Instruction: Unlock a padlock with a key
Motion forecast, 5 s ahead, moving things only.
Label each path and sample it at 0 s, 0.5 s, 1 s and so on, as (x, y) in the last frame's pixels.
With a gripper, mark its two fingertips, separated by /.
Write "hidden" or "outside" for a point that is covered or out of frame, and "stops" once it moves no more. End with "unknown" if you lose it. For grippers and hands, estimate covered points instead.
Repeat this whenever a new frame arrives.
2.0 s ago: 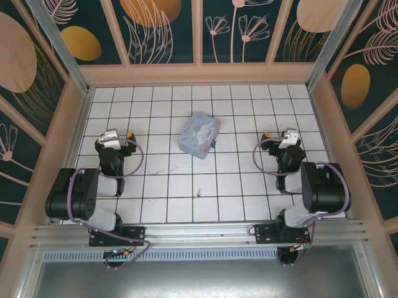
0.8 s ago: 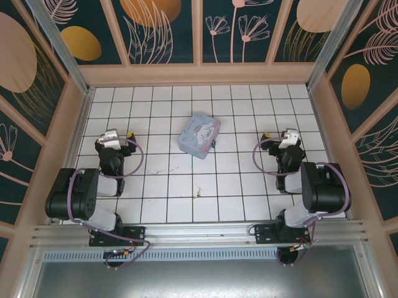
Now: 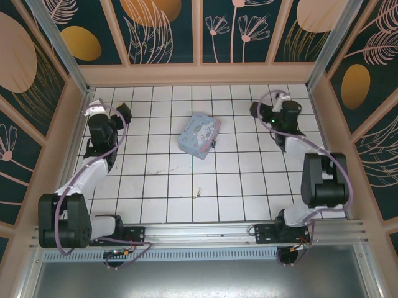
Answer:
blue cartoon tin box: (199, 135) (199, 135) (197, 138) (195, 141) (196, 145) (197, 149) (197, 153) stops
small blue padlock: (213, 144) (213, 144) (211, 148) (208, 151) (205, 158) (202, 164) (199, 170) hidden hidden (199, 170) hidden
robot's left gripper: (100, 114)/(119, 104) (131, 130)/(146, 118) (162, 146)/(175, 134) (167, 152)/(180, 140) (171, 150)/(183, 138) (168, 148)/(181, 137) (176, 150)/(188, 140) (166, 146)/(179, 136) (156, 146)/(172, 137) (152, 148)/(168, 139) (152, 150)/(168, 141)
robot's right gripper: (255, 103)/(273, 106) (218, 100)/(230, 101) (209, 115)/(219, 118) (204, 123)/(213, 125) (200, 134)/(209, 136) (196, 145)/(208, 147) (201, 146)/(219, 150) (209, 150)/(223, 153) (182, 184)/(194, 184) (192, 188)/(201, 189) (193, 189)/(201, 189)

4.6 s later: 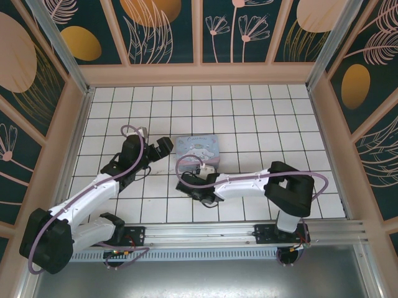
robot's left gripper: (152, 149)/(168, 140) (152, 150)/(168, 141) (152, 149)/(168, 140) (152, 153)/(168, 144) (155, 153)/(170, 144) (163, 152)/(176, 142) stops
robot's right gripper: (193, 188)/(202, 189) (192, 189)/(200, 190) (194, 190)/(200, 190) (194, 190)/(196, 190) (194, 190)/(194, 190) (194, 174)/(194, 174) (211, 155)/(211, 155) (200, 186)/(200, 186) (194, 190)/(205, 191) (194, 196)/(204, 197) (195, 197)/(204, 197)

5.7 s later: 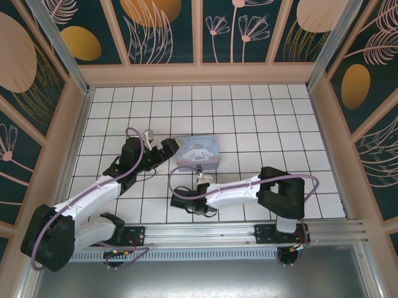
small silver key: hidden hidden hidden hidden hidden hidden hidden hidden (218, 155) (211, 155) (205, 154)
robot's left gripper: (166, 152)/(177, 142) (166, 152)/(177, 142) (166, 153)/(177, 143) (167, 153)/(178, 143) (177, 148)/(183, 138) (189, 146)/(191, 140) (197, 148)/(199, 142) (199, 145)/(201, 139) (196, 146)/(199, 140) (203, 145)/(207, 142) (205, 148)/(208, 145)
robot's right gripper: (197, 198)/(202, 198) (198, 198)/(198, 199) (198, 199)/(198, 199) (201, 187)/(201, 187) (216, 153)/(216, 153) (212, 146)/(212, 146) (208, 145)/(208, 145) (205, 144)/(205, 144) (219, 147)/(219, 147) (215, 150)/(216, 150) (209, 150)/(209, 150)

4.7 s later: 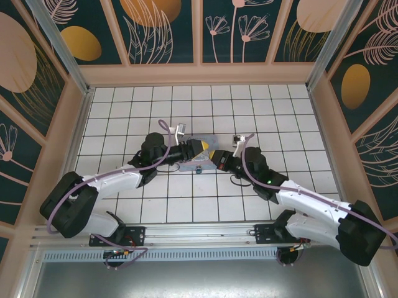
small silver key: (207, 155) (204, 153) (203, 153) (203, 153) (204, 151) (202, 143) stops
robot's left gripper: (204, 147)/(208, 144) (205, 148)/(208, 146) (206, 148)/(207, 146) (206, 147)/(206, 147) (205, 143)/(205, 143) (201, 131)/(202, 131) (202, 127)/(202, 127) (202, 127)/(202, 127) (201, 128)/(201, 128) stops
robot's right gripper: (211, 152)/(211, 152) (208, 150)/(208, 150) (206, 151)/(206, 151) (206, 151)/(206, 151) (220, 144)/(227, 146) (214, 142)/(218, 143) (212, 139)/(215, 139) (205, 137)/(207, 137) (203, 138)/(205, 137) stops

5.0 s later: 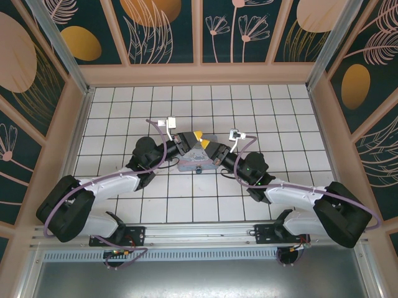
small blue padlock: (199, 170) (199, 170) (199, 170) (199, 170) (199, 170) (197, 167) (196, 165) (197, 163) stops
small silver key: (201, 140) (201, 140) (208, 137) (205, 145) (203, 148) (203, 151) stops
robot's left gripper: (200, 131)/(200, 131) (199, 131)/(200, 131) (185, 141)/(193, 140) (180, 170)/(190, 168) (185, 174)/(195, 172) (192, 169)/(202, 170) (189, 164)/(200, 166) (196, 164)/(205, 168) (198, 163)/(207, 166) stops
robot's right gripper: (204, 139)/(204, 139) (205, 140)/(205, 140) (214, 136)/(214, 136) (209, 141)/(209, 141) (206, 144)/(206, 144) (205, 146)/(205, 146) stops

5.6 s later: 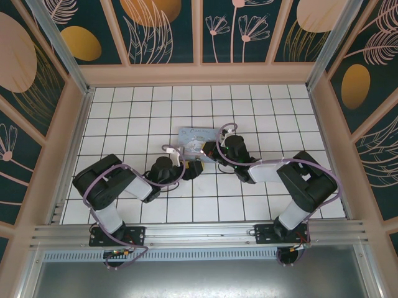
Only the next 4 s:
robot's left gripper: (192, 162)/(203, 162) (190, 161)/(202, 163) (193, 159)/(205, 161) (198, 160)/(209, 164) (201, 160)/(211, 163) (201, 162)/(209, 163) (201, 162)/(206, 162) stops

